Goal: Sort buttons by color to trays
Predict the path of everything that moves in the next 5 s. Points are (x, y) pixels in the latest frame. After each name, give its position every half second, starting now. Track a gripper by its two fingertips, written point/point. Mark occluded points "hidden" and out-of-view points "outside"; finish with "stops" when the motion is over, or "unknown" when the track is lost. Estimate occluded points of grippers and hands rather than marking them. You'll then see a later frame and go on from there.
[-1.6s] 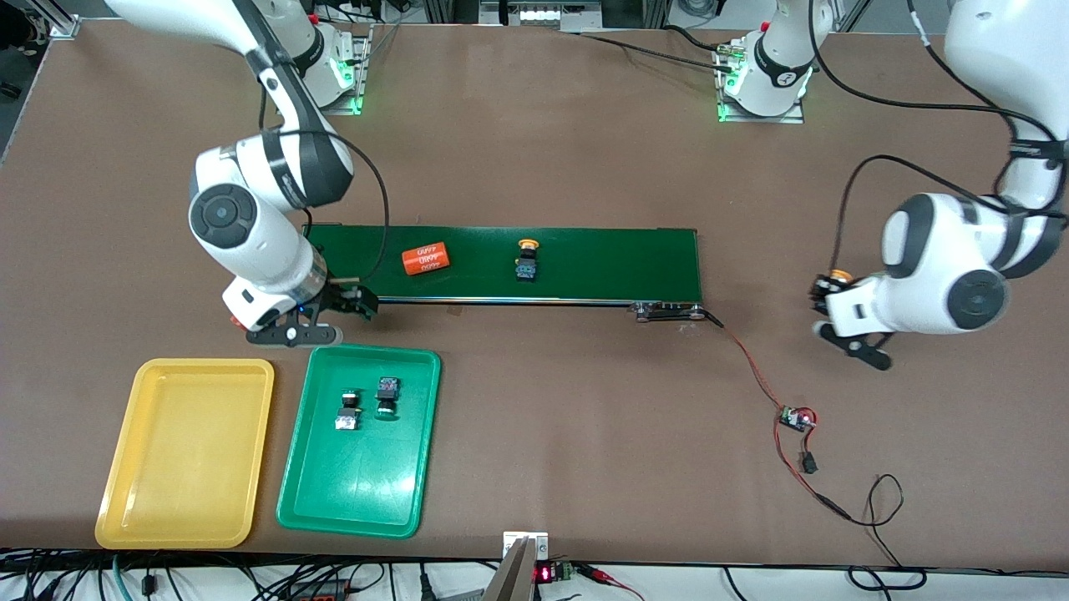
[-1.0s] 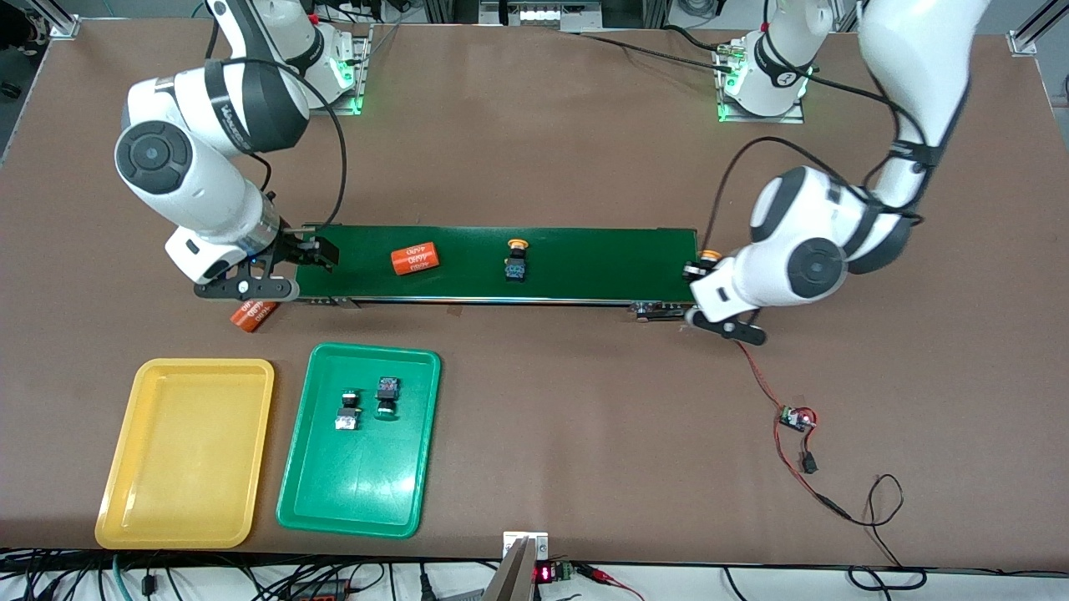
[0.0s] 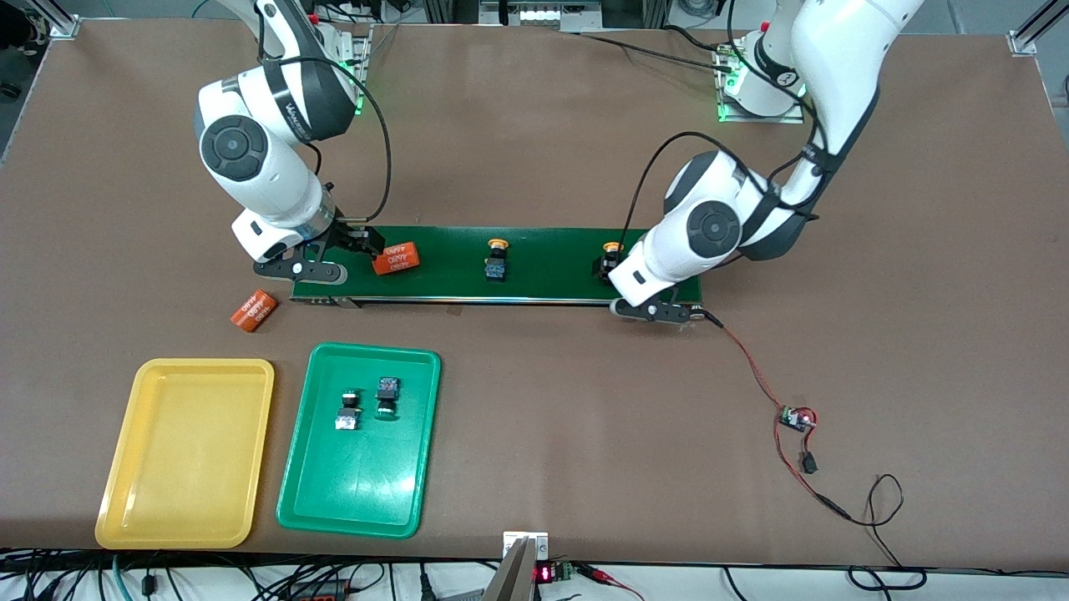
orange cylinder: (396, 259) (386, 259) (377, 259) (368, 259) (357, 259) (347, 258) (337, 258) (326, 257) (316, 257) (307, 256) (302, 255)
yellow-capped push button: (496, 260) (486, 260) (476, 260) (466, 260) (458, 259) (449, 258) (439, 258) (430, 257) (425, 257) (415, 261) (347, 292)
yellow-capped push button: (610, 262) (601, 262) (593, 262) (585, 262) (575, 262) (566, 262) (556, 262) (547, 262) (538, 262) (528, 262) (519, 262)
robot's left gripper: (603, 276)/(641, 281) (667, 266)/(719, 271) (785, 237)/(842, 245) (866, 223)/(929, 225) (882, 227)/(949, 228) (878, 232)/(946, 231) (878, 229)/(946, 227) (866, 227)/(934, 227) stops
robot's right gripper: (321, 252)/(371, 256) (336, 254)/(384, 259) (351, 255)/(399, 259) (360, 254)/(407, 259) (362, 254)/(408, 258) (378, 250)/(424, 254) (385, 250)/(431, 252) (389, 251)/(435, 252) (394, 267)/(436, 267) (397, 275)/(416, 275) (342, 305)/(364, 305)

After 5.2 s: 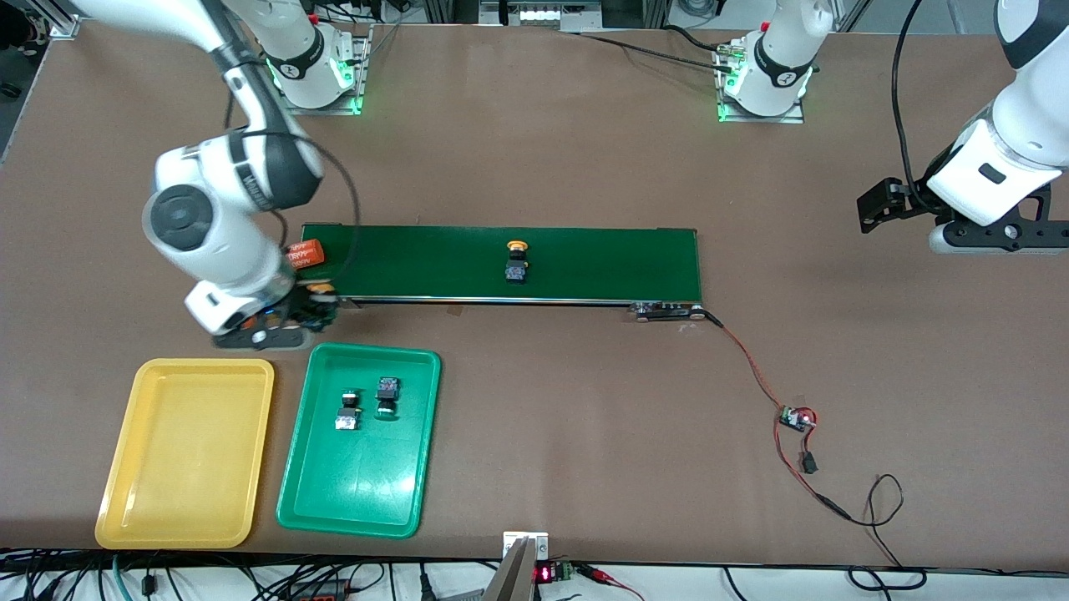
orange cylinder: (301, 255) (276, 269) (252, 278) (252, 276) (252, 274) (252, 274) (252, 274) hidden (252, 274) stops
yellow-capped push button: (317, 305) (237, 339) (200, 364) (196, 381) (192, 397) stops
yellow-capped push button: (516, 262) (507, 262) (498, 262) (488, 261) (478, 260) (468, 260) (458, 260) (448, 260) (437, 260) (426, 260) (415, 260)
robot's right gripper: (305, 320)/(327, 320) (226, 351)/(249, 349) (184, 379)/(208, 376) (174, 403)/(196, 401) (164, 407)/(201, 403) (167, 397)/(219, 394) (211, 334)/(263, 331) (275, 279)/(328, 279) (324, 267)/(372, 270) (343, 262)/(391, 265) (360, 260)/(406, 263)

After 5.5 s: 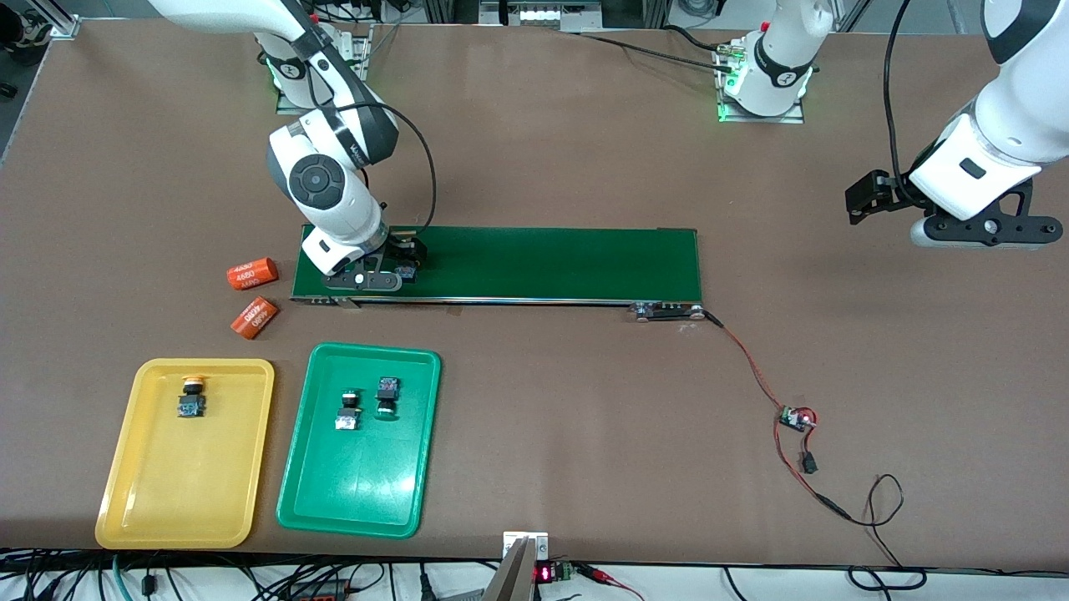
yellow-capped push button: (406, 260) (403, 257) (381, 274) (274, 337) (229, 385) (221, 399) stops
robot's right gripper: (368, 261)/(413, 263) (381, 265)/(410, 266) (366, 281)/(387, 281) (256, 342)/(280, 341) (212, 397)/(235, 396) (208, 406)/(230, 404) (196, 409)/(238, 406) (157, 363)/(214, 363) (104, 283)/(168, 283) (39, 204)/(109, 203) (53, 173)/(121, 172)

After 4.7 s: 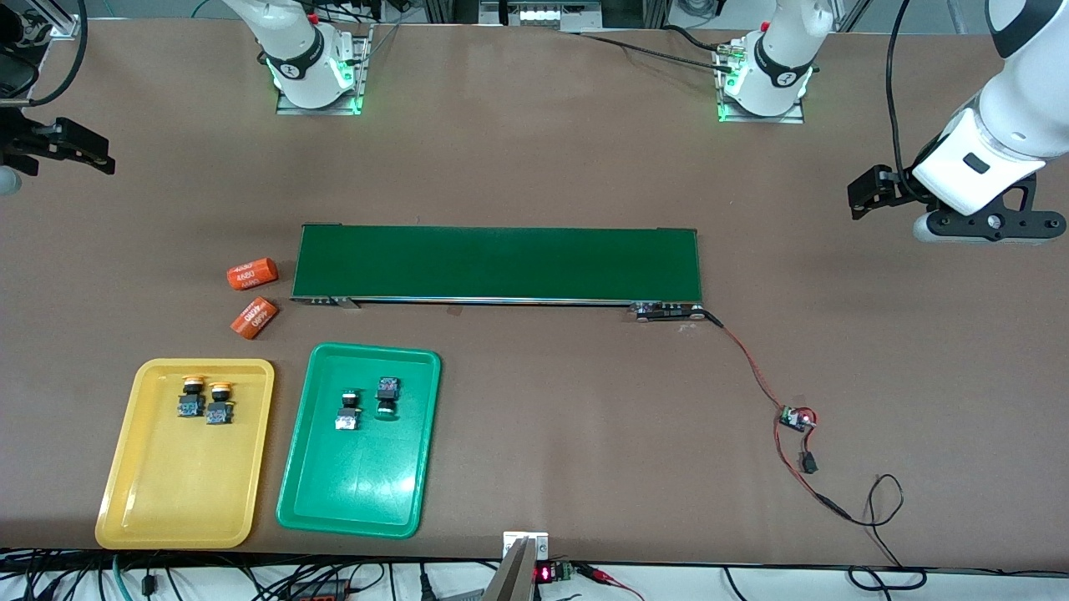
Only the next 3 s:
robot's right gripper: (40, 171)/(110, 170) (63, 177)/(130, 175) (64, 177)/(131, 175) (64, 177)/(131, 175) (65, 177)/(132, 175) stops

